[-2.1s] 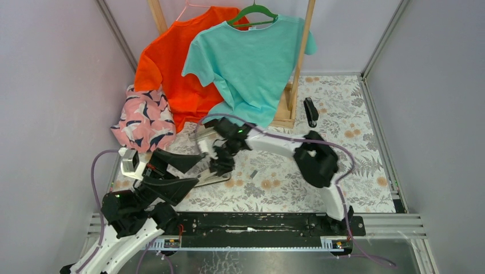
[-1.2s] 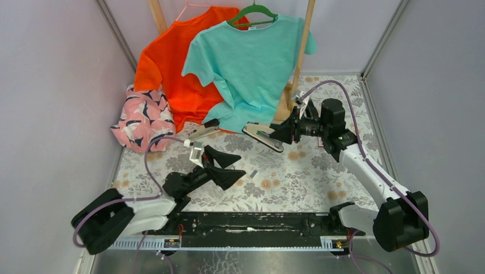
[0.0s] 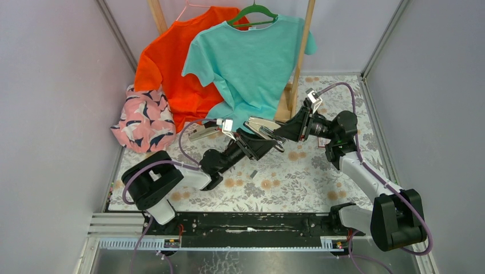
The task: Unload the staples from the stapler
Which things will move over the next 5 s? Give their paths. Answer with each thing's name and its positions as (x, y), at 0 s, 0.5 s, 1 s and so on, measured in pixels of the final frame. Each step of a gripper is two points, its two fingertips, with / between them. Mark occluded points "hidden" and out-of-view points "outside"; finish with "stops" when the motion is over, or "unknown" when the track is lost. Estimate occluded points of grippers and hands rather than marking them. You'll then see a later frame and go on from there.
beige stapler with black trim: (265, 132) (265, 134) (265, 141) (266, 148) (271, 147) (273, 147) (272, 144) (270, 144) (267, 145) (266, 148) (278, 138)
robot's left gripper: (270, 135)/(274, 138) (273, 135)/(275, 137) (263, 148)/(266, 154) (254, 156)/(258, 164) (246, 152)/(251, 160) (244, 151)/(248, 159) (262, 146)/(266, 154) (271, 144)/(274, 151) (270, 146)/(272, 154) (268, 145)/(271, 152) (254, 144)/(261, 159)
robot's right gripper: (274, 132)/(274, 129) (274, 132)/(274, 129) (274, 142)/(274, 137) (279, 157)/(278, 150) (289, 155)/(289, 149) (289, 156)/(289, 150) (283, 153)/(282, 147) (276, 160)/(275, 149) (276, 158)/(276, 145) (274, 158)/(274, 151) (278, 153)/(279, 147)

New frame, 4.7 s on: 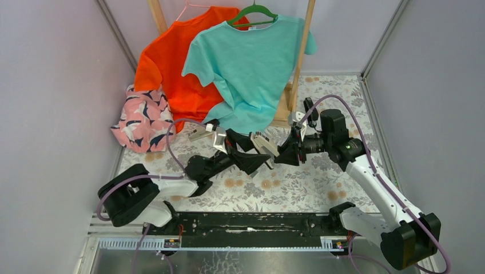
beige stapler with black trim: (265, 149) (289, 128) (320, 113) (338, 105) (332, 108) (326, 110) (323, 112) stops
robot's left gripper: (262, 139)/(268, 153) (240, 149)/(249, 162) (228, 149)/(239, 158) (229, 154)/(241, 162) (230, 155)/(242, 163) (230, 155)/(242, 162) (229, 153)/(240, 162) (232, 149)/(242, 158) (219, 141)/(237, 147) (201, 131)/(221, 131) (193, 121)/(210, 119)
robot's right gripper: (274, 161)/(274, 154) (293, 142)/(295, 137) (327, 122)/(332, 120) (337, 111)/(343, 112) (325, 113)/(331, 113) (321, 116)/(330, 116) (321, 106)/(335, 105) (304, 119)/(310, 111) (302, 131)/(307, 120) stops

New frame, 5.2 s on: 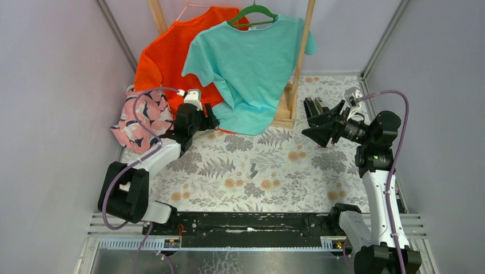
beige stapler with black tip: (204, 131) (204, 131) (204, 131) (204, 131) (205, 132) (206, 133) (214, 137) (246, 155) (272, 166) (285, 166) (285, 166)
robot's left gripper: (199, 118)/(214, 117) (220, 87)/(238, 97) (200, 116)/(215, 129) (202, 123)/(212, 132) (204, 125)/(211, 131) (205, 127)/(209, 130) (212, 127)/(216, 131) (247, 145)/(250, 151) (273, 162)/(275, 168) (285, 159)/(287, 166) (288, 160)/(289, 167)
robot's right gripper: (302, 131)/(307, 120) (302, 131)/(307, 120) (302, 132)/(307, 120) (302, 132)/(307, 120) (302, 132)/(307, 121) (302, 133)/(307, 121) (301, 133)/(307, 121) (302, 134)/(308, 122) (322, 111)/(338, 107) (334, 106)/(352, 106) (335, 106)/(352, 107)

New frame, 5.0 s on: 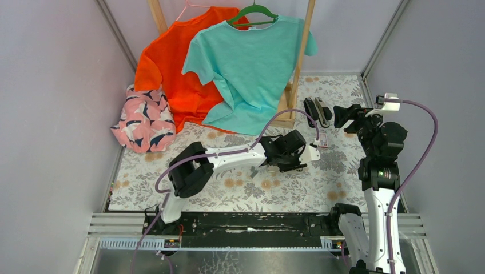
beige stapler with black tip: (285, 167) (285, 167) (285, 167) (285, 167) (285, 167) (285, 167) (285, 167) (281, 163) (272, 150) (266, 141) (265, 140)
robot's left gripper: (288, 159)/(290, 168) (288, 151)/(293, 167) (265, 153)/(275, 173) (247, 157)/(257, 171) (239, 159)/(251, 171) (236, 159)/(247, 171) (235, 160)/(247, 172) (235, 161)/(247, 172) (237, 162)/(248, 176) (253, 147)/(261, 165) (266, 141)/(272, 156)
robot's right gripper: (335, 106)/(352, 107) (334, 106)/(352, 107) (319, 115)/(336, 109) (302, 141)/(313, 122) (298, 154)/(300, 132) (288, 170)/(285, 152) (290, 171)/(289, 158) (291, 167)/(291, 162) (284, 150)/(285, 144) (276, 145)/(275, 139) (276, 147)/(274, 141)

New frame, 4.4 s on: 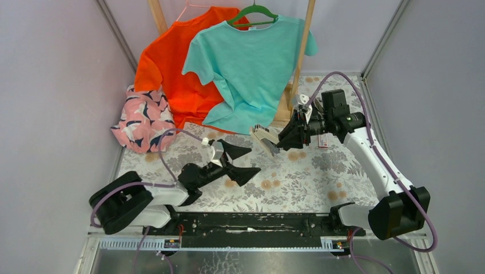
beige stapler with black tip: (266, 141) (265, 140) (264, 140) (267, 147) (267, 146) (269, 142) (274, 144) (278, 142) (284, 133) (296, 122) (316, 113)
robot's left gripper: (250, 149)/(259, 166) (265, 141)/(272, 157) (262, 144)/(265, 152) (245, 150)/(249, 156) (244, 149)/(248, 156) (255, 151)/(258, 156) (263, 149)/(269, 162) (241, 150)/(250, 167) (230, 155)/(241, 170) stops
robot's right gripper: (277, 145)/(276, 139) (276, 147)/(274, 141) (277, 144)/(276, 138) (289, 154)/(289, 149) (289, 153)/(289, 147) (285, 145)/(285, 140) (285, 147)/(285, 142) (287, 146)/(287, 140) (292, 137)/(295, 131) (302, 128)/(306, 124) (318, 117)/(324, 116)

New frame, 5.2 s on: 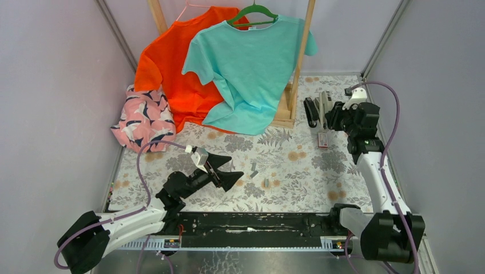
beige stapler with black tip: (325, 111) (348, 102) (344, 112) (342, 119) (342, 119) (342, 119) (342, 119) (342, 119) hidden hidden hidden
robot's right gripper: (326, 114)/(333, 114) (346, 104)/(352, 104) (340, 112)/(346, 112) (336, 116)/(349, 115) (334, 104)/(351, 101) (315, 118)/(327, 109) (313, 125)/(324, 116) (312, 137)/(324, 129) (313, 144)/(326, 137) (314, 144)/(326, 138) (310, 144)/(321, 137)

